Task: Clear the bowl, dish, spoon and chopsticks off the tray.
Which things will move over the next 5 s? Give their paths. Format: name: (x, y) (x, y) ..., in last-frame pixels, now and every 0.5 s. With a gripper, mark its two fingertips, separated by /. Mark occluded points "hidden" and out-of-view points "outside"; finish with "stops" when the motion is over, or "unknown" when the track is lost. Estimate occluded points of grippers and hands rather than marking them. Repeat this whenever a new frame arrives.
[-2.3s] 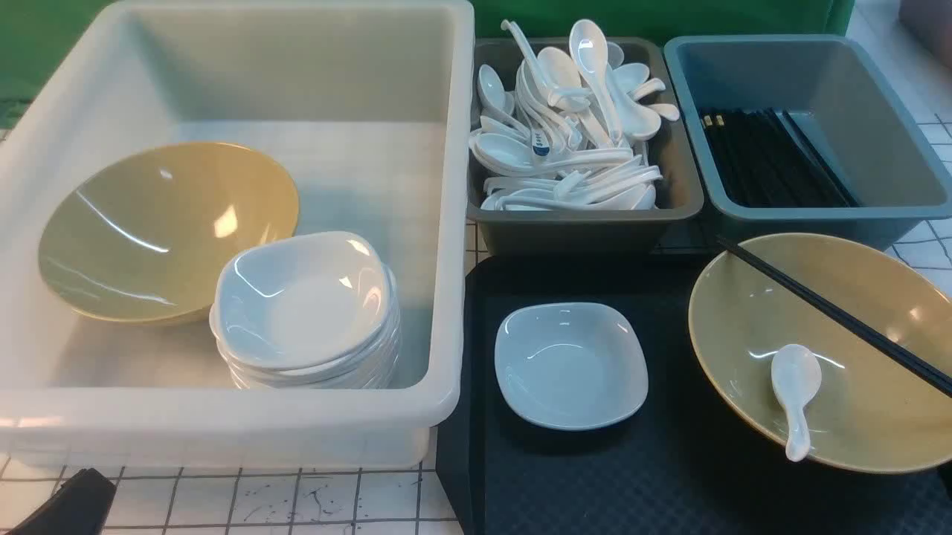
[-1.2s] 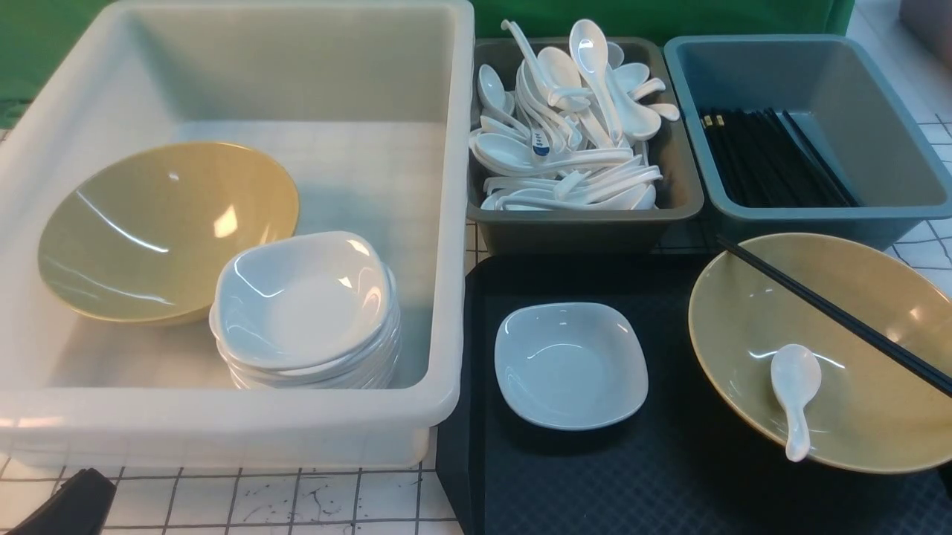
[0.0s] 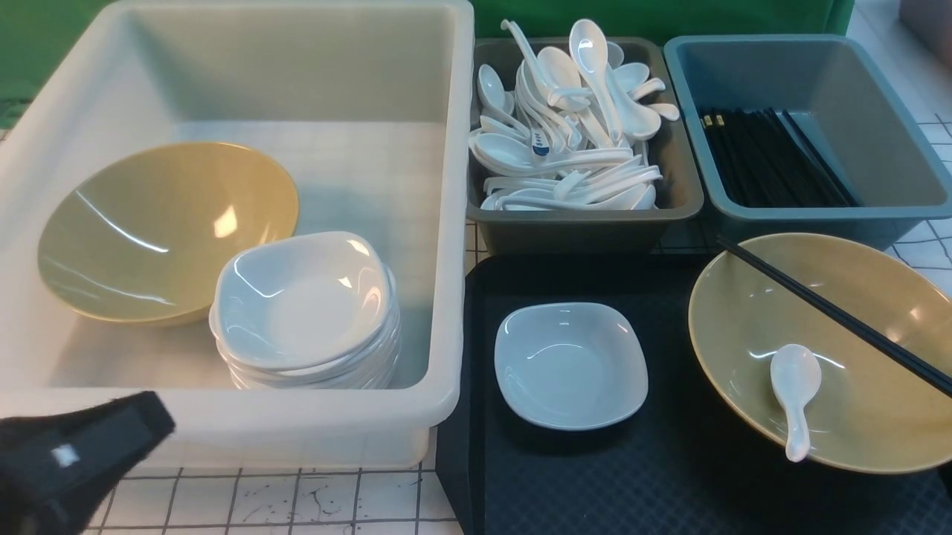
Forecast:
black chopsticks: (848, 321) (848, 321) (848, 321) (848, 321) (867, 315) (866, 178) (785, 83) (787, 130) (788, 158) stops
robot's left gripper: (154, 418)/(154, 418) (296, 420)/(296, 420) (358, 413)/(358, 413) (373, 448)/(373, 448) (386, 446)/(386, 446) (392, 417)/(393, 418) (389, 154)/(390, 154) (389, 124)/(389, 124) (411, 216)/(411, 216) (415, 229)/(415, 230) (417, 230)/(417, 231)
robot's right gripper: outside outside (895, 315)/(910, 306) (873, 279)/(924, 244) (854, 319)/(883, 293) (881, 180)/(889, 177) (796, 57)/(802, 57) (771, 77)/(811, 81) (866, 67)/(903, 71) (799, 322)/(862, 340) (754, 371)/(810, 386)

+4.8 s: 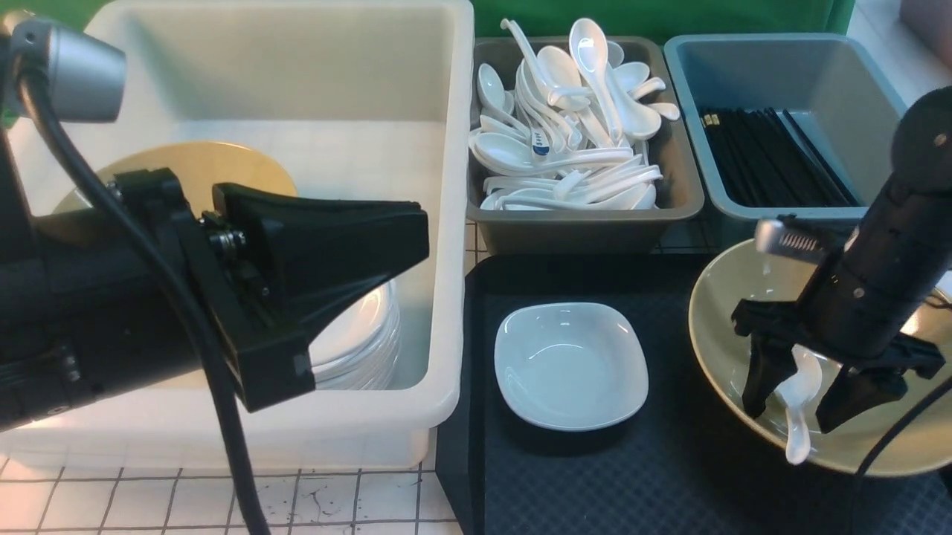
white soup spoon: (796, 397) (801, 365) (746, 212) (603, 59) (610, 80) (610, 80) (610, 80) (610, 80) (610, 80) hidden (610, 80)
large tan bowl: (837, 355) (826, 365) (826, 364) (826, 364) (826, 364) (826, 364) (826, 364) (836, 358) (798, 285) (477, 75) (181, 71)
robot's left gripper: (416, 230)/(416, 230) (418, 232)/(418, 233) (340, 127)/(341, 127) (338, 121)/(339, 121) (349, 131)/(349, 131) (442, 292)/(442, 292) (431, 386)/(431, 386) (431, 382)/(431, 382) (400, 381)/(400, 381) outside outside
robot's right gripper: (759, 355)/(821, 375) (768, 372)/(794, 374) (733, 89)/(758, 88) (615, 16)/(637, 15) (606, 13)/(657, 10) outside (780, 310)/(809, 288) (709, 407)/(759, 361) (758, 343)/(763, 338) outside (211, 87)/(212, 80)

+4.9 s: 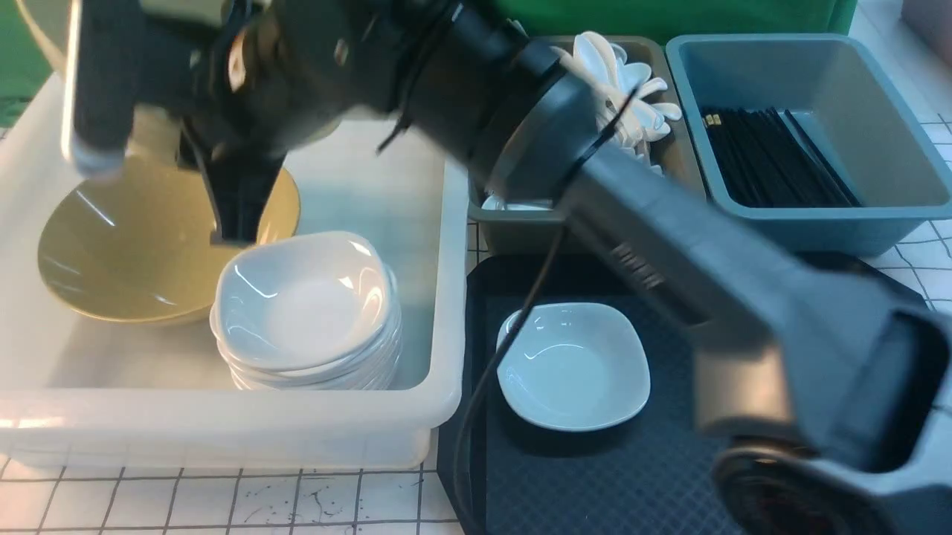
large tan bowl: (181, 56) (178, 128) (174, 205) (168, 220) stops
small white square dish: (571, 366) (571, 366) (571, 366) (571, 366) (571, 366) (571, 366) (571, 366) (566, 357) (540, 298) (509, 225) (318, 251)
robot's left gripper: outside outside outside outside (186, 365)/(186, 365) (511, 381)/(511, 382) (628, 409)/(649, 425) (601, 362)/(642, 416) (657, 393)/(662, 399) (690, 251)/(692, 253) (356, 247)/(358, 248)
robot's right gripper: (212, 58)/(214, 50) (208, 131)/(210, 124) (199, 136)/(207, 96) (195, 50)/outside outside outside outside outside outside outside outside

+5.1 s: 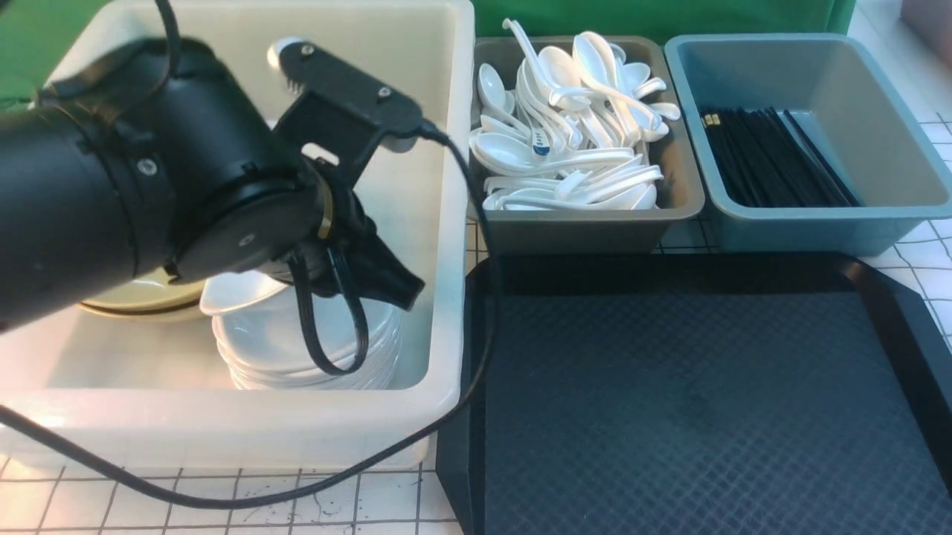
small white square dish: (287, 257) (293, 278) (303, 296) stops
robot's left gripper: (347, 249)/(349, 250) (342, 273)/(366, 288) (276, 228)/(365, 249) (230, 437)/(230, 437) (269, 504)/(269, 504) outside outside outside outside (83, 427)/(83, 427) (109, 492)/(109, 492)

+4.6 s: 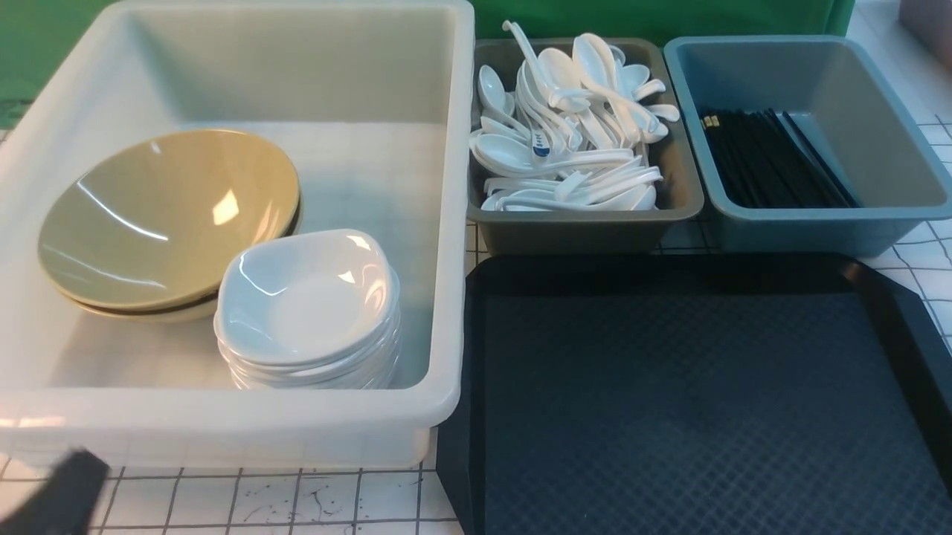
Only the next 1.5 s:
robot's left gripper: (91, 465)/(91, 465) (109, 492)/(109, 492) stops

